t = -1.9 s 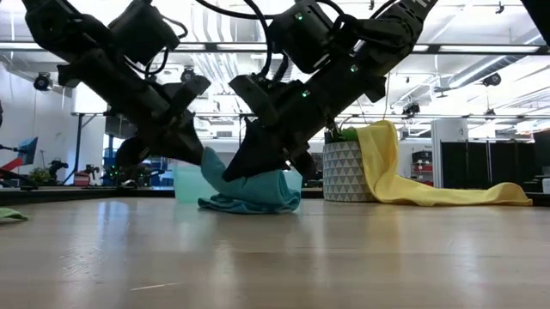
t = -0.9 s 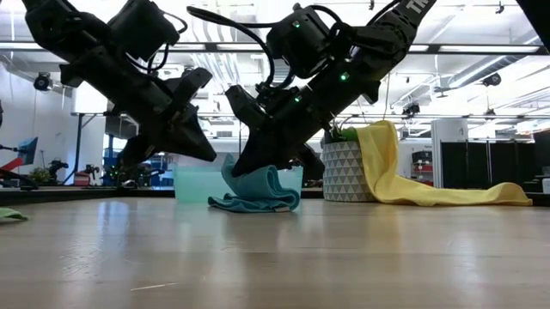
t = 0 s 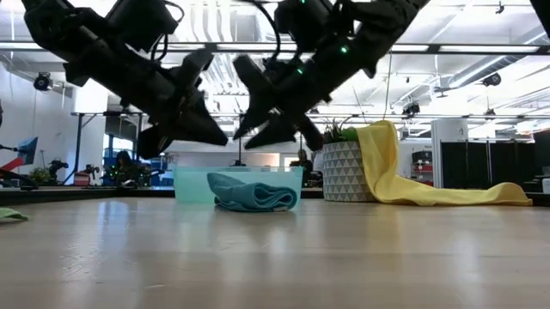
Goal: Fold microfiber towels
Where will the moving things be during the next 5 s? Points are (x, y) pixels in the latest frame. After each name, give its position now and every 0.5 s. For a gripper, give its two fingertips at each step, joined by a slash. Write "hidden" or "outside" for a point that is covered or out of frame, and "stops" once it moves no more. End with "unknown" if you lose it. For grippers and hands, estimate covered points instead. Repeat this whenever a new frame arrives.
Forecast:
teal microfiber towel: (253, 194) (256, 196) (258, 196) (257, 196) (259, 196) (259, 196) (262, 196) (273, 197) (287, 197) (301, 197) (311, 198)
robot's left gripper: (227, 144)/(227, 144) (227, 205)/(227, 205) (224, 173)/(224, 173) (227, 185)/(227, 185) (235, 166)/(235, 166) (213, 195)/(213, 195) (239, 195)/(239, 195) (256, 191)/(256, 191) (270, 190)/(270, 190) (293, 172)/(293, 172) (255, 180)/(255, 180)
robot's right gripper: (236, 142)/(245, 149) (258, 183)/(259, 184) (263, 185)/(263, 185) (256, 191)/(256, 192) (270, 154)/(271, 155) (283, 170)/(294, 180) (301, 192)/(308, 195) (300, 200)/(307, 203) (314, 186)/(321, 188) (323, 131)/(329, 137) (316, 190)/(320, 193)

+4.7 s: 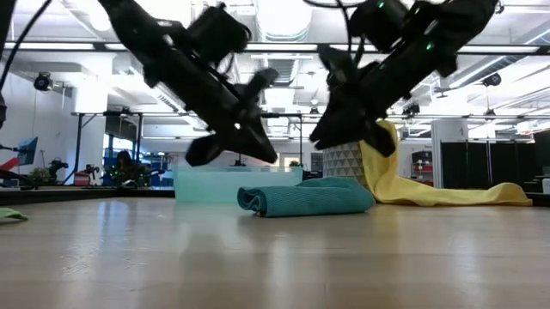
teal microfiber towel: (307, 197) (314, 198) (325, 199) (333, 200) (334, 199) (342, 200) (345, 201) (349, 200) (353, 201) (340, 200) (341, 201)
robot's left gripper: (275, 159)/(275, 159) (253, 183)/(253, 183) (274, 176)/(274, 176) (278, 179)/(278, 179) (275, 179)/(275, 179) (283, 210)/(283, 210) (286, 205)/(286, 205) (307, 209)/(307, 209) (341, 214)/(341, 214) (322, 208)/(322, 208) (318, 174)/(318, 174)
robot's right gripper: (310, 144)/(314, 149) (326, 194)/(330, 197) (353, 195)/(356, 198) (355, 166)/(358, 170) (399, 162)/(404, 168) (373, 193)/(400, 220) (361, 183)/(393, 216) (365, 191)/(397, 222) (363, 191)/(393, 221) (378, 188)/(406, 212) (370, 189)/(397, 213)

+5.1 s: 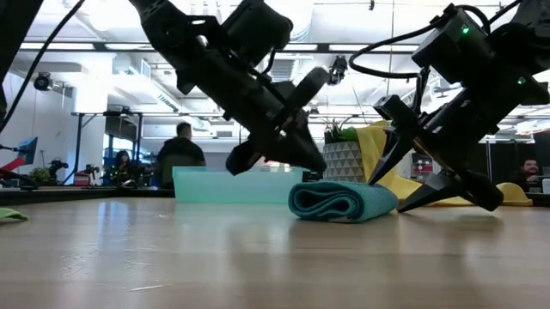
teal microfiber towel: (342, 202) (343, 201) (344, 201) (345, 200) (336, 190) (310, 164) (271, 94) (229, 96) (204, 133) (211, 157) (210, 171)
robot's left gripper: (325, 166)/(325, 166) (331, 207)/(331, 207) (333, 219)/(333, 219) (330, 222)/(330, 222) (339, 173)/(343, 170) (303, 75)/(313, 53) (204, 83)/(216, 66) (186, 75)/(195, 56) (173, 44)/(179, 23) (166, 49)/(172, 30) (169, 52)/(175, 33)
robot's right gripper: (371, 190)/(397, 214) (369, 188)/(395, 213) (367, 188)/(394, 215) (376, 196)/(385, 206) (375, 196)/(376, 197) (326, 120)/(326, 122) (284, 65)/(284, 66) (242, 73)/(242, 74) (210, 110)/(210, 111) (218, 126)/(219, 127) (216, 142)/(216, 143)

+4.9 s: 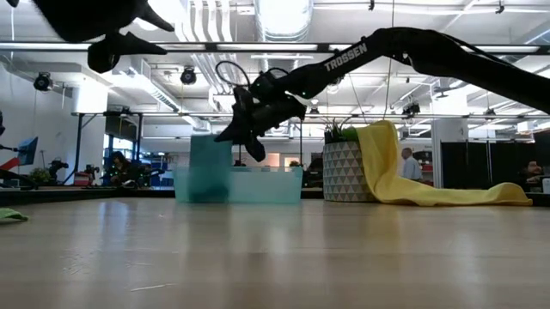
teal microfiber towel: (210, 169) (209, 173) (205, 162) (186, 134) (181, 146) (188, 168) (192, 169) (194, 168) (202, 167) (205, 181) (207, 190)
robot's left gripper: (169, 52)/(175, 34) (169, 53)/(176, 34) (172, 55)/(179, 36) (173, 57)/(181, 38) (174, 60)/(182, 41) (174, 61)/(182, 42) (175, 62)/(183, 44) (176, 63)/(184, 45) (176, 64)/(185, 47) stops
robot's right gripper: (216, 139)/(216, 140) (218, 154)/(219, 155) (216, 148)/(216, 149) (201, 94)/(201, 95) (193, 131)/(193, 132) (206, 148)/(206, 149) (211, 158)/(211, 159) (210, 164)/(211, 164) (222, 168)/(222, 168) (225, 173)/(225, 173) (225, 172)/(227, 172)

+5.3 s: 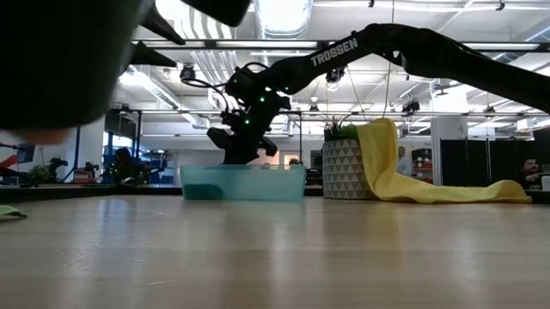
teal microfiber towel: (206, 191) (205, 192) (205, 193) (205, 193) (205, 193) (202, 194) (201, 194) (217, 195) stops
translucent turquoise plastic bin: (243, 183) (243, 183) (243, 185) (243, 185) (243, 185) (244, 185) (244, 185) (259, 185) stops
robot's left gripper: (178, 67)/(186, 50) (178, 65)/(186, 47) (175, 67)/(183, 49) (186, 110)/(196, 100) (183, 168)/(184, 168) (181, 164)/(181, 164) (176, 170)/(176, 170) (187, 192)/(187, 192) (178, 187)/(178, 186) (127, 34)/(127, 34) (13, 15)/outside
robot's right gripper: (225, 171)/(229, 171) (222, 169)/(234, 170) (219, 147)/(228, 152) (252, 97)/(252, 97) (332, 44)/(332, 44) (396, 39)/(396, 39) (397, 42)/(397, 42) (400, 36)/(400, 36) (400, 36)/(400, 36) (398, 45)/(398, 45) (376, 58)/(376, 58)

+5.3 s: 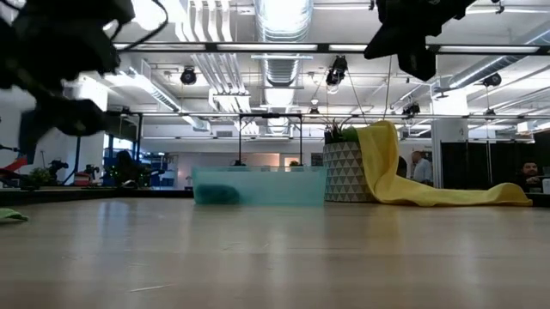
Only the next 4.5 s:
green microfiber towel: (9, 215) (8, 214) (7, 213) (55, 196) (174, 154) (284, 127) (305, 123) (289, 115) (270, 104) (271, 92)
robot's left gripper: (22, 148)/outside outside outside outside (212, 54)/(212, 54) outside outside outside outside outside
robot's right gripper: (364, 57)/(364, 57) (347, 44)/(347, 44) (354, 30)/(354, 30) (359, 23)/(359, 23) outside outside outside outside outside outside

